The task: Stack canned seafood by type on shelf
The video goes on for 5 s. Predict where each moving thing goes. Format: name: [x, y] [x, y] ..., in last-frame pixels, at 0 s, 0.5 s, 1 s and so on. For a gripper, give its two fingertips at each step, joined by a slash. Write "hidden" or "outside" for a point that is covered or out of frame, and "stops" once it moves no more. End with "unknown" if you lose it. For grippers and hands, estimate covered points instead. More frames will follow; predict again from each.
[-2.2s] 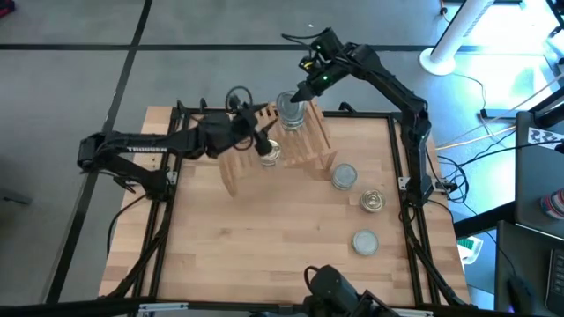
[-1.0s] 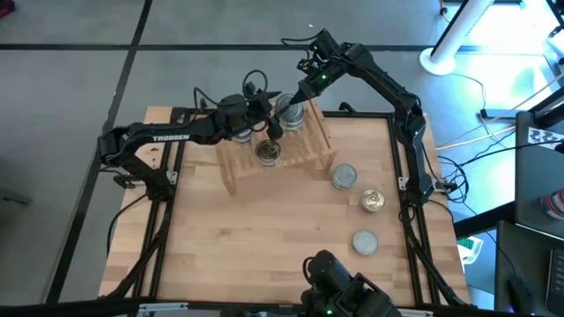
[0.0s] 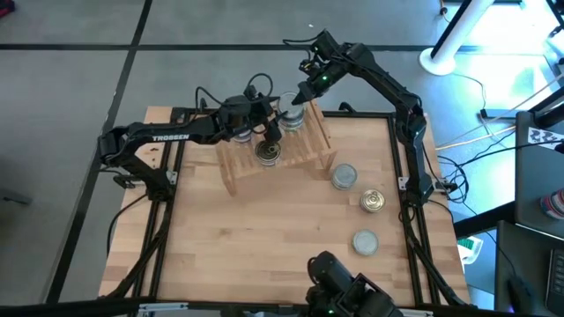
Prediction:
robot's left gripper: [280, 99]/[287, 112] [280, 96]/[288, 108] [278, 97]/[285, 110] [279, 96]/[286, 109] [279, 95]/[286, 108] [279, 95]/[286, 108] [278, 94]/[285, 107] [278, 94]/[285, 107] [268, 87]/[276, 101] [269, 126]/[273, 141] [275, 161]/[275, 178]
robot's right gripper: [293, 105]/[298, 103] [295, 106]/[301, 106] [294, 105]/[299, 104] [295, 105]/[299, 103] [293, 107]/[298, 104] [294, 106]/[302, 101] [298, 102]/[305, 97] [293, 114]/[298, 107] [306, 104]/[314, 93] [318, 139]/[321, 122] [319, 171]/[321, 149]

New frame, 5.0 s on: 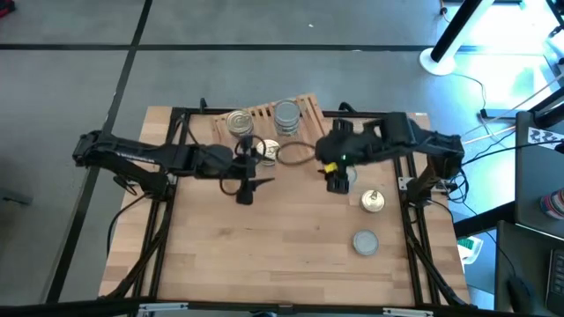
robot's left gripper: [275, 161]/[275, 178] [274, 182]/[272, 199] [274, 190]/[272, 206] [273, 191]/[271, 207] [273, 191]/[271, 207] [273, 191]/[271, 207] [273, 191]/[271, 207] [274, 191]/[271, 207] [274, 191]/[271, 207] [277, 194]/[275, 210] [286, 205]/[284, 221]
robot's right gripper: [319, 171]/[321, 149] [333, 188]/[339, 170] [341, 207]/[346, 191] [355, 207]/[367, 195] [353, 210]/[365, 199] [352, 212]/[363, 200] [344, 216]/[355, 205] [322, 234]/[331, 222] [312, 246]/[320, 233] [316, 241]/[320, 230] [319, 237]/[321, 232]

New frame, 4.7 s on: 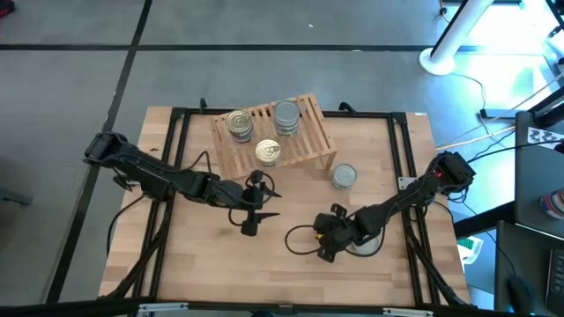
robot's left gripper: [281, 198]/[279, 214] [288, 207]/[286, 222] [290, 208]/[287, 223] [290, 208]/[287, 223] [290, 208]/[287, 223] [290, 207]/[288, 223] [290, 207]/[288, 223] [290, 207]/[288, 223] [290, 207]/[288, 223] [287, 209]/[284, 224] [282, 217]/[278, 232]
robot's right gripper: [318, 239]/[320, 231] [320, 237]/[322, 232] [321, 245]/[323, 239] [322, 249]/[324, 239] [325, 247]/[327, 239] [326, 242]/[328, 234] [330, 228]/[332, 219] [331, 227]/[333, 218] [334, 220]/[334, 219] [334, 223]/[334, 223] [332, 231]/[332, 230]

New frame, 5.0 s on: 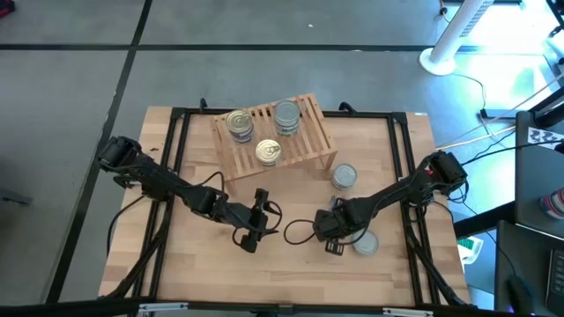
gold pull-tab can: [338, 207] [338, 203] [339, 205] [339, 207] hidden hidden hidden [355, 217] [352, 212] [347, 207] [333, 196]
robot's left gripper: [282, 217]/[278, 232] [282, 217]/[278, 232] [283, 212]/[280, 227] [283, 212]/[280, 227] [283, 212]/[280, 227] [282, 212]/[279, 227] [282, 212]/[279, 227] [282, 212]/[279, 227] [282, 212]/[279, 227] [280, 212]/[277, 227] [267, 198]/[265, 215]
robot's right gripper: [332, 231]/[332, 230] [338, 238]/[338, 238] [340, 240]/[343, 235] [336, 245]/[350, 232] [324, 230]/[343, 223] [325, 226]/[344, 220] [322, 221]/[342, 216] [322, 217]/[342, 217] [325, 214]/[342, 214] [327, 214]/[337, 211] [309, 211]/[316, 203]

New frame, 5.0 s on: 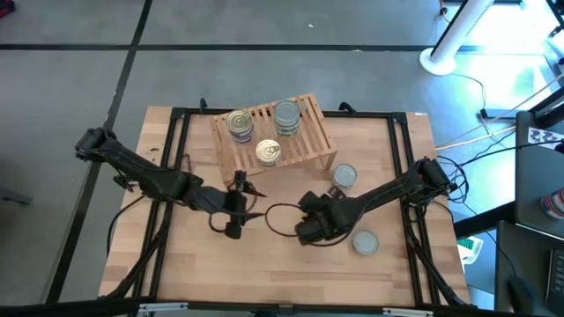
gold pull-tab can: [333, 196] [288, 177] [272, 151] [270, 146] stops
robot's left gripper: [267, 198]/[265, 215] [250, 176]/[249, 195] [252, 154]/[255, 171] [258, 136]/[263, 151] [262, 135]/[267, 150] [260, 140]/[265, 155] [259, 142]/[263, 157] [258, 141]/[262, 156] [256, 147]/[260, 163] [262, 169]/[264, 186] [273, 192]/[273, 208]
robot's right gripper: [309, 211]/[316, 203] [287, 182]/[289, 172] [272, 155]/[271, 146] [267, 149]/[266, 139] [265, 151]/[264, 140] [263, 158]/[260, 144] [261, 162]/[259, 148] [262, 161]/[260, 147] [282, 168]/[283, 153] [331, 175]/[337, 160] [342, 205]/[348, 192]

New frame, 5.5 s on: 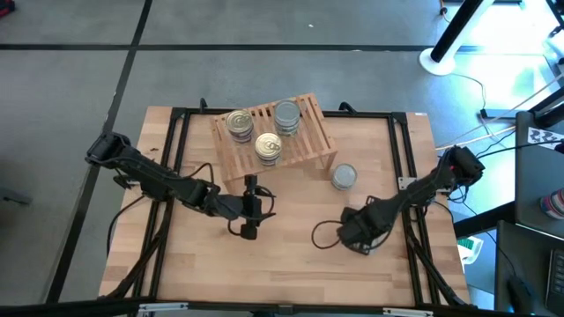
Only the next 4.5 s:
silver can: [365, 242] [358, 250] [351, 259] [343, 263] [342, 263] [341, 264] [340, 265] [335, 265] [325, 259] [313, 243]
robot's right gripper: [362, 234]/[366, 221] [374, 234]/[377, 221] [365, 248]/[367, 235] [343, 253]/[346, 245] [342, 253]/[344, 246] [340, 254]/[343, 248] [339, 255]/[342, 248] [339, 252]/[339, 252] [330, 248]/[330, 248] [318, 230]/[318, 230]

